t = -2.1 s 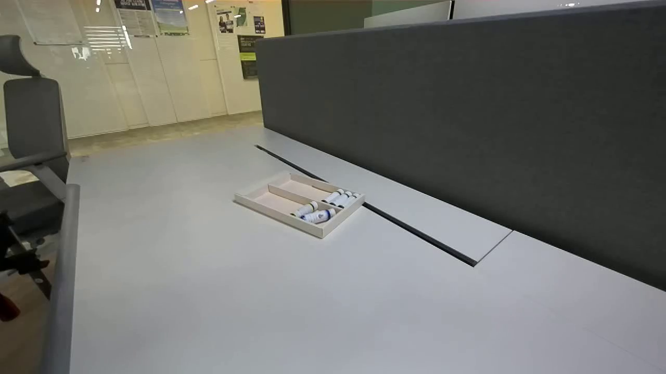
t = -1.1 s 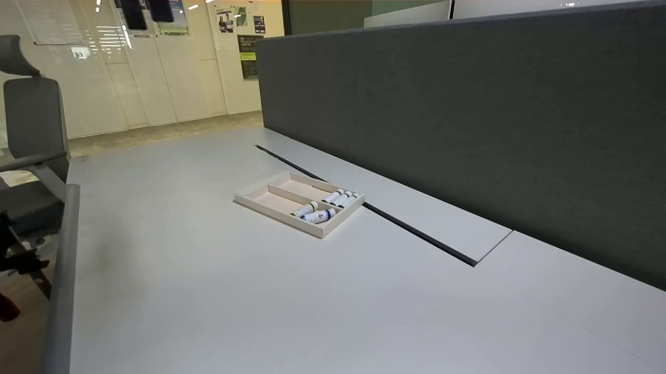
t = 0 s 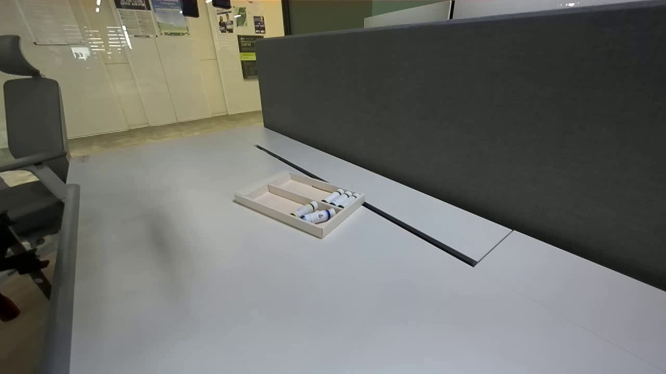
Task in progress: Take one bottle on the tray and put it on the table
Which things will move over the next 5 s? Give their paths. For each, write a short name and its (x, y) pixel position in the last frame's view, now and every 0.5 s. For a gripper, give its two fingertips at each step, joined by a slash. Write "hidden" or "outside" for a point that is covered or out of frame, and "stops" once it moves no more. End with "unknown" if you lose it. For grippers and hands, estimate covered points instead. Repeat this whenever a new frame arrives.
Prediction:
gripper: (223, 6)/(193, 14) (223, 6)/(193, 14) outside/(242, 12) (363, 17)/(321, 31) (359, 105)/(323, 102) (354, 120)/(320, 113) (354, 119)/(321, 113) (329, 145)/(301, 134) (322, 178)/(297, 163) (316, 207)/(293, 190) (320, 205)/(297, 189)

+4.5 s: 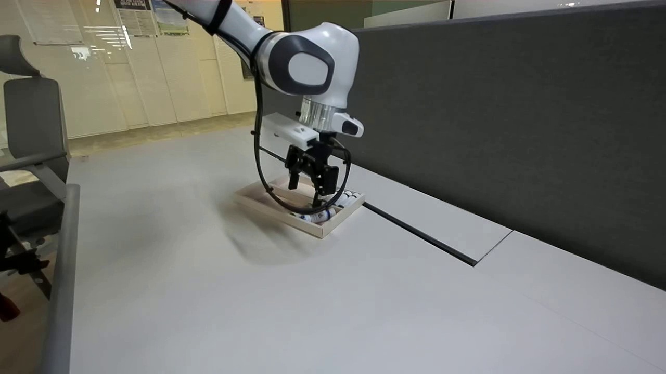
gripper: (316, 207)/(293, 190) (320, 205)/(297, 189) (315, 205)/(293, 189) (315, 209)/(293, 193) (311, 207)/(294, 195) (314, 207)/(293, 192) (313, 204)/(288, 188) (315, 206)/(287, 193) (309, 208)/(293, 201) (297, 180)/(296, 180) (307, 176)/(291, 169)

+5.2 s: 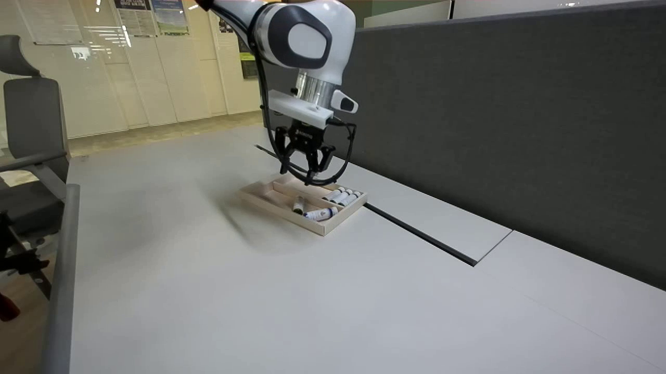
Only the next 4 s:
small white bottle with dark cap: (300, 206) (299, 206) (299, 206) (303, 192) (308, 177) (337, 180) (354, 198) (360, 220) (365, 237)
gripper: (307, 185)/(285, 175) (313, 199)/(282, 189) (307, 205)/(282, 198) (299, 207)/(289, 204) (310, 188)/(301, 185) (349, 168)/(338, 164) (368, 225)/(358, 220) (378, 233)/(360, 224) (394, 195)/(356, 180)

